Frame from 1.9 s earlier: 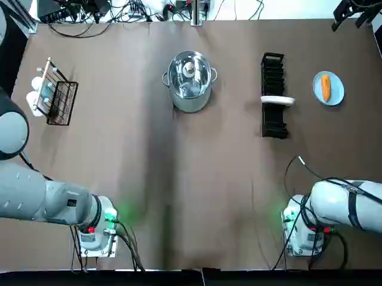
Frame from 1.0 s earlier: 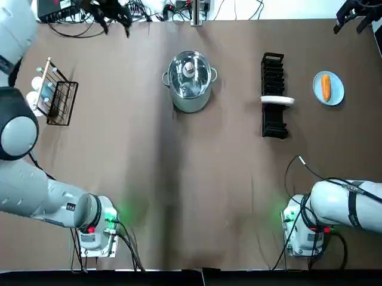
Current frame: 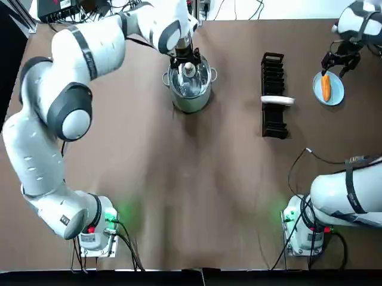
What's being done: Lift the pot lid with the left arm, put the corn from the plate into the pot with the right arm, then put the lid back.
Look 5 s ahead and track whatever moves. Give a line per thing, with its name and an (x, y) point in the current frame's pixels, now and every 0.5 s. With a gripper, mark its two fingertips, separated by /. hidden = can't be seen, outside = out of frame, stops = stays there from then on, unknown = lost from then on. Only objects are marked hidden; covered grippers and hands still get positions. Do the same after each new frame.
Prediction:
glass pot lid: (189, 74) (189, 74) (189, 74) (189, 74) (189, 74) (189, 74) (189, 74) (184, 70) (160, 49) (137, 48) (130, 62)
orange corn cob: (326, 88) (326, 88) (326, 88) (327, 88) (326, 86) (311, 65) (290, 52) (275, 51) (263, 49) (235, 54) (204, 67)
left gripper: (178, 73)/(197, 71) (179, 73)/(197, 72) (181, 74)/(197, 73) (184, 74)/(195, 72) (183, 71)/(195, 70) (183, 71)/(195, 70) (183, 71)/(195, 69) (178, 66)/(190, 64) (155, 43)/(165, 41) (132, 42)/(141, 40) (125, 56)/(134, 54)
right gripper: (323, 75)/(341, 76) (322, 81)/(337, 82) (323, 83)/(337, 83) (323, 85)/(334, 84) (321, 85)/(330, 81) (306, 64)/(315, 59) (285, 52)/(294, 46) (270, 50)/(279, 45) (257, 47)/(267, 42) (230, 50)/(240, 46) (199, 63)/(209, 61)

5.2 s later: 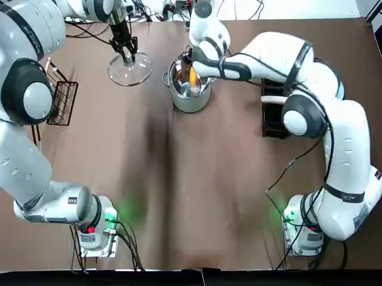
glass pot lid: (130, 68) (132, 80) (132, 79) (138, 73) (157, 68) (173, 66) (180, 69) (188, 73) stops
orange corn cob: (193, 73) (190, 83) stops
left gripper: (125, 61)/(134, 60) (127, 73)/(136, 72) (127, 72)/(136, 71) (133, 67)/(142, 66) (151, 61)/(161, 60) (166, 59)/(177, 57) (175, 64)/(185, 63) (183, 70)/(194, 68) (183, 71)/(196, 69) (176, 60)/(193, 56) (147, 38)/(167, 36)
right gripper: (188, 69)/(198, 67) (185, 79)/(196, 77) (184, 81)/(196, 78) (188, 71)/(204, 69) (208, 47)/(224, 48) (232, 29)/(249, 30) (262, 22)/(282, 20) (293, 15)/(315, 10) (304, 14)/(328, 9) (306, 16)/(330, 11) (305, 19)/(329, 15)

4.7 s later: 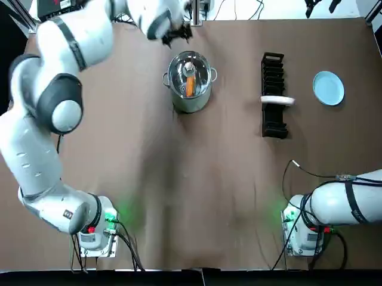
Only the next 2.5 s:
left gripper: (169, 48)/(189, 43) (128, 30)/(149, 31) (116, 28)/(137, 30) (106, 26)/(126, 30) (94, 23)/(113, 26) (81, 20)/(99, 22)
right gripper: (308, 17)/(331, 12) (303, 21)/(326, 17) (317, 13)/(341, 13) (328, 7)/(351, 10) stops

